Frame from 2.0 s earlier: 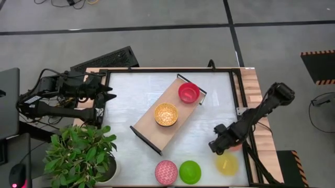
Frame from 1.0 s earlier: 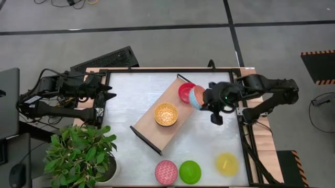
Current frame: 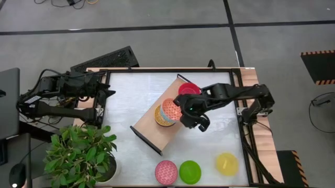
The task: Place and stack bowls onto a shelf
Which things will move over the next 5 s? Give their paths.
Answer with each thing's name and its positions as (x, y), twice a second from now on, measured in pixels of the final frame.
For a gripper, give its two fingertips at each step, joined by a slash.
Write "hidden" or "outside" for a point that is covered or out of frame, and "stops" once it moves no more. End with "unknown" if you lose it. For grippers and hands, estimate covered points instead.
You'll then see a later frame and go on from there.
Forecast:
robot's right gripper: (181, 120)/(181, 119) (179, 119)/(179, 118) (178, 117)/(178, 116) (178, 117)/(176, 115) (178, 115)/(176, 113) (177, 119)/(175, 117) (177, 119)/(174, 116) (174, 121)/(170, 117) (155, 120)/(153, 115) (152, 120)/(150, 115) (171, 107)/(170, 102)

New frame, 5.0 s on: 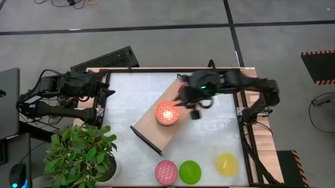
pink patterned bowl: (166, 172) (166, 172) (166, 172) (167, 172) (168, 173) (169, 173) (170, 173) (175, 173) (179, 166) (177, 139) (175, 111)
robot's right gripper: (175, 106)/(173, 101) (197, 130)/(198, 126) (179, 154)/(182, 149) (173, 168)/(176, 162) (173, 172)/(177, 166) (173, 168)/(176, 163) (175, 168)/(177, 166) (176, 168)/(177, 167) (184, 154)/(185, 153) (185, 103)/(185, 102) (175, 93)/(175, 92)

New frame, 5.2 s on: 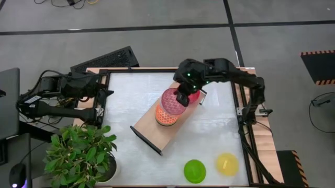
pink patterned bowl: (174, 102) (173, 106) (171, 108) (171, 108) (170, 110) (170, 112) (168, 111) stops
robot's left gripper: (108, 86)/(114, 92) (107, 83)/(113, 88) (107, 83)/(113, 88) (107, 83)/(113, 88) (107, 83)/(113, 88) (107, 83)/(113, 88) (107, 83)/(113, 88) (106, 83)/(112, 88) (122, 85)/(125, 92) (145, 101)/(146, 105) (152, 111)/(152, 111)
robot's right gripper: (174, 92)/(175, 92) (173, 96)/(174, 95) (169, 98)/(170, 97) (168, 97)/(169, 96) (168, 99)/(168, 97) (168, 102)/(167, 98) (165, 100)/(164, 94) (180, 107)/(181, 101) (180, 114)/(181, 108) (186, 111)/(187, 105) (186, 107)/(188, 101)

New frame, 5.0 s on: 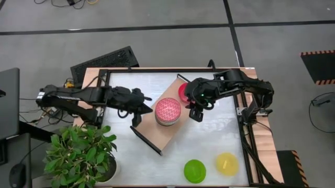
robot's right gripper: (186, 107)/(188, 101) (186, 107)/(188, 101) (186, 107)/(188, 101) (184, 106)/(185, 100) (182, 109)/(184, 103) (180, 110)/(181, 103) (181, 110)/(182, 103) (178, 109)/(180, 102) (180, 111)/(181, 104) (182, 110)/(184, 103) (182, 111)/(183, 106)

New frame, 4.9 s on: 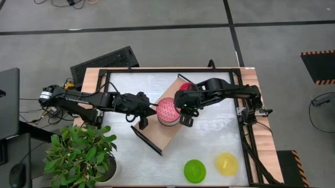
robot's right gripper: (182, 111)/(183, 106) (182, 113)/(183, 111) (184, 116)/(184, 116) (207, 95)/(207, 95) (190, 108)/(190, 108) (186, 111)/(186, 110) (183, 112)/(183, 112) (182, 115)/(182, 115) (184, 110)/(184, 110) (182, 102)/(182, 102) (185, 104)/(185, 104)

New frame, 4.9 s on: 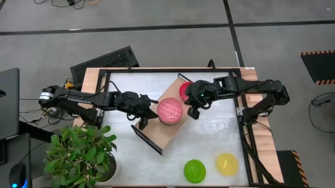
robot's left gripper: (158, 116)/(158, 116) (158, 116)/(158, 116) (158, 116)/(158, 116) (158, 115)/(158, 115) (158, 114)/(158, 114) (154, 109)/(154, 109) (158, 114)/(158, 114) stops
robot's right gripper: (185, 104)/(185, 103) (184, 106)/(184, 106) (183, 110)/(183, 109) (183, 101)/(183, 101) (184, 110)/(185, 110) (184, 110)/(184, 110) (184, 110)/(184, 110) (184, 110)/(184, 110) (184, 109)/(184, 109) (182, 111)/(182, 111) (184, 109)/(184, 109)

